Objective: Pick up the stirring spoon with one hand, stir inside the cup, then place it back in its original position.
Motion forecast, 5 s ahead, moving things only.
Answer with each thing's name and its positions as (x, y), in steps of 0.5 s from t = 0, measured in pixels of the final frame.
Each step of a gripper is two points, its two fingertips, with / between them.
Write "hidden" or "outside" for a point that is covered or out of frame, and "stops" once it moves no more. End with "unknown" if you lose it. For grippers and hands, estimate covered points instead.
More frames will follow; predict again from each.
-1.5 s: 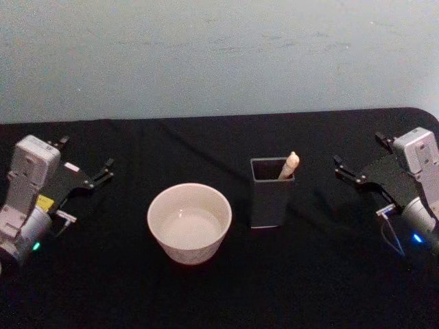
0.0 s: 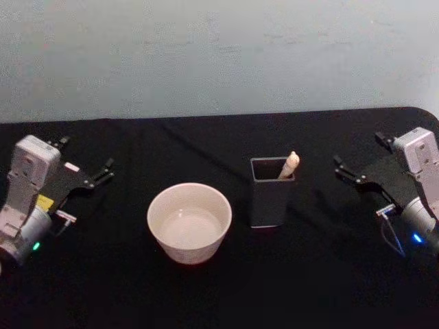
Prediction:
metal spoon with cream handle: (276, 186) (276, 186) (276, 186) (276, 186) (276, 186) (276, 186) (276, 186) (276, 186) (276, 186) (281, 168) (285, 151)
robot's right gripper: (339, 159)/(379, 137) (339, 159)/(379, 137) (333, 158)/(373, 136) (300, 181)/(335, 155) (277, 180)/(310, 156) (267, 167)/(300, 146) (265, 166)/(298, 146) (268, 163)/(293, 148) (277, 159)/(287, 153) (279, 158)/(286, 154) (284, 135)/(292, 130)

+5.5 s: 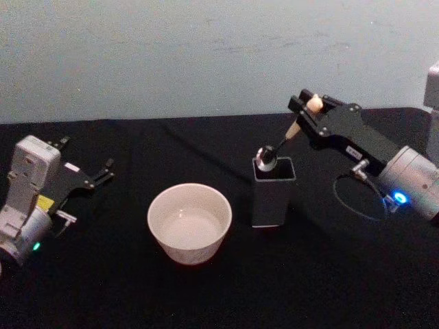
metal spoon with cream handle: (289, 133) (268, 122) (244, 129) (217, 163) (197, 186) (188, 193) (191, 194) (201, 199) (199, 206) (184, 202) (189, 191)
robot's right gripper: (296, 100)/(303, 95) (289, 80)/(296, 74) (236, 96)/(243, 88) (200, 144)/(205, 134) (186, 167)/(191, 158) (175, 172)/(180, 163) (175, 172)/(180, 163) (192, 175)/(196, 166) (188, 196)/(192, 186) (168, 185)/(173, 175) (178, 165)/(183, 157)

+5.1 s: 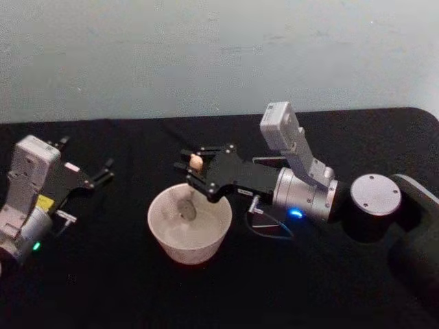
metal spoon with cream handle: (191, 188) (207, 189) (200, 211) (186, 210) (189, 197) (201, 196) (203, 211) (187, 220) (191, 207) (195, 194) (204, 203)
robot's right gripper: (179, 165)/(184, 156) (197, 167)/(201, 158) (193, 189)/(197, 179) (168, 190)/(172, 181) (178, 171)/(183, 162) (191, 170)/(196, 162) (193, 191)/(198, 181) (169, 197)/(173, 188) (173, 174)/(178, 165) (183, 171)/(188, 162) (195, 179)/(200, 170)

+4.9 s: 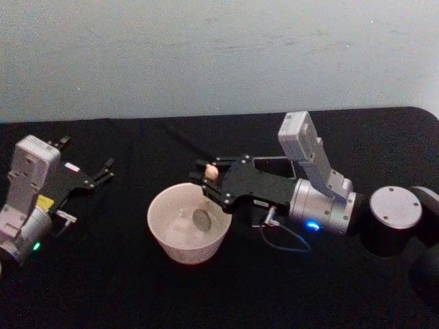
metal spoon with cream handle: (206, 198) (195, 225) (178, 210) (189, 196) (192, 190) (197, 179) (220, 139) (259, 122) (282, 126) (288, 135) (286, 144)
robot's right gripper: (194, 175)/(199, 166) (184, 205)/(188, 195) (166, 187)/(170, 177) (178, 170)/(183, 161) (180, 170)/(185, 161) (181, 158)/(186, 149) (207, 108)/(214, 98) (258, 89)/(265, 80) (293, 102)/(300, 93) (291, 108)/(299, 100) (284, 115)/(290, 107)

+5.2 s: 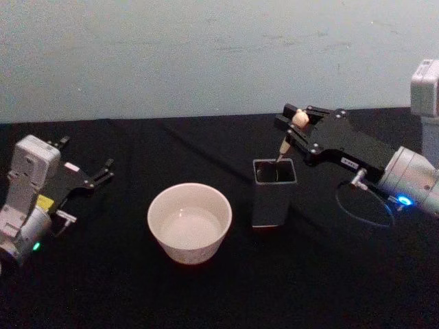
metal spoon with cream handle: (283, 148) (279, 157) (276, 165) (275, 173) (274, 177) (274, 180) (275, 184) stops
robot's right gripper: (280, 119)/(287, 111) (277, 126)/(283, 120) (273, 139)/(279, 134) (273, 145)/(279, 140) (273, 149)/(279, 144) (273, 153)/(280, 148) (272, 153)/(280, 148) (264, 158)/(285, 142) (264, 147)/(294, 126) (309, 105)/(349, 90) (306, 155)/(345, 143)

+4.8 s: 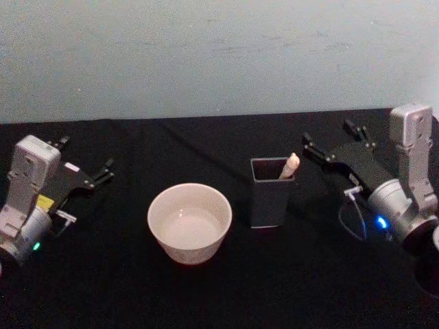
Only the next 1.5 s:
robot's right gripper: (307, 140)/(347, 127) (306, 162)/(344, 150) stops

